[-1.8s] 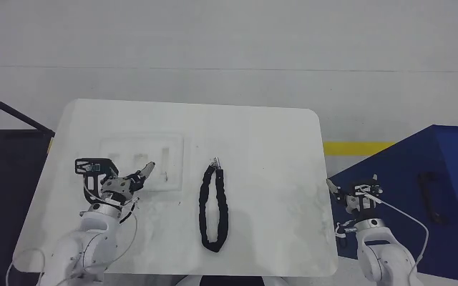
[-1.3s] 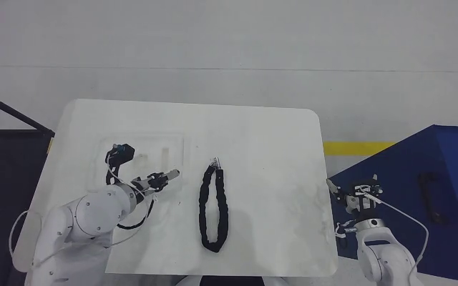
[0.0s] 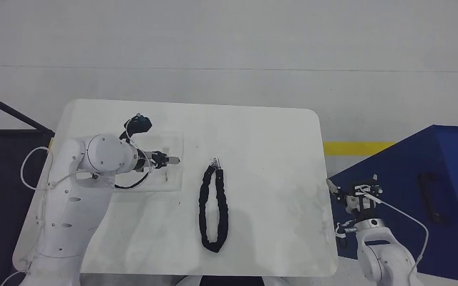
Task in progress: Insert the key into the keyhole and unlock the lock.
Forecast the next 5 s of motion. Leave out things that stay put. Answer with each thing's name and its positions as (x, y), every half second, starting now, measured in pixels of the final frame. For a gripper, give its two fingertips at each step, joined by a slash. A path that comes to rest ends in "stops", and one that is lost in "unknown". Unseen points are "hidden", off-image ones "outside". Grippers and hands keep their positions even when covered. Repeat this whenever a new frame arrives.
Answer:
small metal key: (166, 177) hidden hidden (166, 177) (166, 176) (147, 169) (125, 164) (111, 163) stops
robot's left gripper: (142, 163)/(180, 160) (143, 165)/(181, 163) (147, 174)/(184, 175) (162, 175)/(175, 174) (165, 172)/(165, 172) (148, 163)/(148, 163) (113, 159)/(113, 159) (106, 160)/(106, 160) stops
robot's right gripper: (325, 181)/(371, 175) (325, 181)/(371, 175) (325, 181)/(371, 175) (325, 181)/(371, 175) (325, 181)/(371, 175) (325, 181)/(371, 175) (325, 181)/(371, 175) (325, 181)/(371, 175) (325, 181)/(371, 175) (286, 191)/(324, 179) (256, 197)/(287, 183)

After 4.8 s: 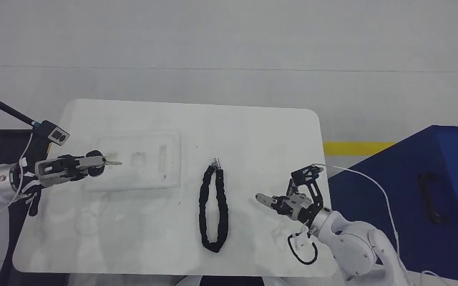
robot's right gripper: (256, 197)/(286, 184) (242, 195)/(268, 184) (218, 173)/(253, 168) (209, 187)/(250, 173) (206, 182)/(244, 168) (206, 177)/(241, 166) (215, 182)/(247, 173) (210, 183)/(240, 174) (213, 180)/(232, 173) (212, 180)/(231, 174) (218, 176)/(219, 176)

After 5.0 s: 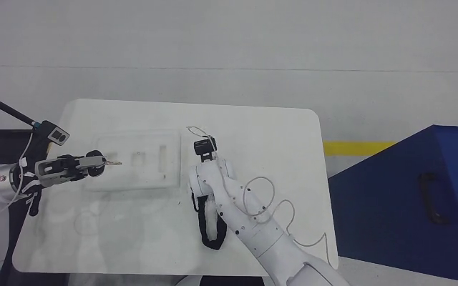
small metal key: (111, 163) (111, 163) (111, 163) (111, 163) (111, 163) (111, 163) (111, 163) (120, 167) (119, 159) (120, 154) (124, 151)
black sleeved chain lock: (213, 202) (202, 195) (192, 188) (182, 181) (182, 203) (177, 202) (176, 197) (167, 202) (170, 185) (174, 180) (175, 182)
robot's left gripper: (106, 160)/(106, 160) (106, 160)/(106, 160) (106, 160)/(106, 160) (106, 160)/(106, 160) (106, 160)/(106, 160) (106, 160)/(106, 160) (106, 160)/(106, 160) (115, 162)/(115, 162) (114, 157)/(114, 157) (113, 149)/(113, 149) (116, 147)/(116, 147)
robot's right gripper: (218, 176)/(219, 176) (200, 170)/(201, 169) (198, 173)/(198, 172) (189, 176)/(190, 175) (174, 181)/(174, 180) (171, 184)/(170, 183) (171, 184)/(170, 183) (156, 187)/(156, 186) (161, 176)/(161, 176) (170, 161)/(170, 160) (170, 161)/(170, 161)

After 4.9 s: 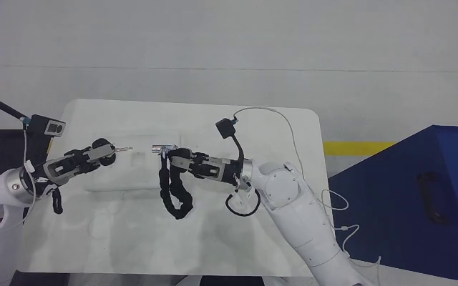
small metal key: (122, 149) (132, 157) (134, 162) (136, 165) (138, 164) (141, 166) (145, 170) (148, 173) (148, 175) (146, 177) (144, 179)
black sleeved chain lock: (175, 181) (175, 186) (173, 188) (173, 190) (173, 190) (173, 191) (173, 193) (173, 194) (174, 196) (175, 199) (173, 202)
robot's left gripper: (115, 147)/(115, 147) (126, 155)/(126, 155) (129, 161)/(129, 161) (129, 162)/(129, 162) (132, 161)/(132, 161) (137, 164)/(137, 164) (143, 172)/(143, 172) (145, 175)/(144, 175) (147, 180)/(147, 180) (130, 170)/(119, 180) (130, 176)/(107, 186)
robot's right gripper: (171, 160)/(171, 160) (169, 168)/(169, 167) (167, 172)/(167, 172) (166, 174)/(166, 174) (167, 174)/(167, 174) (167, 176)/(167, 176) (166, 181)/(166, 180) (166, 180)/(167, 179) (166, 186)/(166, 186) (169, 184)/(169, 183) (171, 182)/(171, 181)

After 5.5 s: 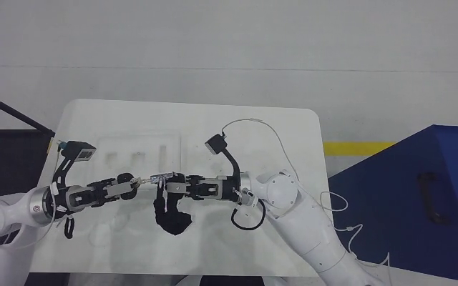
small metal key: (142, 182) (145, 189) (145, 191) (149, 191) (155, 190) (156, 192) (155, 190) (157, 190) (162, 183) (191, 160) (226, 137)
black sleeved chain lock: (172, 204) (173, 209) (178, 206) (179, 207) (180, 208) (182, 207) (183, 211) (186, 219) (190, 223) (202, 214) (226, 201)
robot's left gripper: (139, 184)/(132, 186) (139, 192)/(139, 192) (141, 196)/(141, 196) (145, 198)/(145, 198) (151, 193)/(151, 193) (152, 194)/(152, 195) (148, 190)/(148, 191) (151, 190)/(151, 191) (148, 183)/(155, 198) (129, 164)/(158, 223) (97, 146)/(133, 201)
robot's right gripper: (165, 188)/(165, 188) (163, 195)/(163, 194) (166, 193)/(166, 193) (163, 199)/(163, 199) (165, 197)/(165, 197) (165, 197)/(165, 197) (163, 201)/(163, 201) (163, 201)/(163, 201) (168, 194)/(168, 194) (198, 167)/(198, 167) (236, 146)/(236, 146)

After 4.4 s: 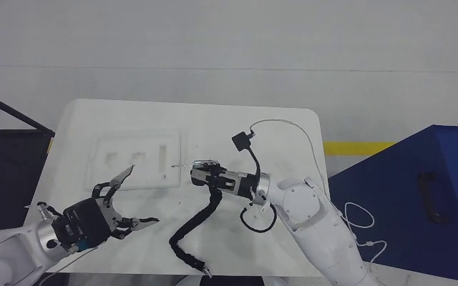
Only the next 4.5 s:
small metal key: (182, 165) (228, 139) (219, 129) (217, 146) (215, 163) (210, 173) (205, 172) stops
black sleeved chain lock: (196, 217) (225, 202) (229, 197) (227, 200) stops
robot's left gripper: (130, 165)/(158, 222) (101, 149)/(138, 206) (98, 146)/(134, 201) stops
robot's right gripper: (190, 173)/(190, 172) (233, 148)/(233, 148) (227, 137)/(227, 137) (216, 108)/(217, 108) (218, 150)/(218, 150) (214, 180)/(223, 177) (202, 153)/(247, 132) (205, 145)/(256, 122) stops

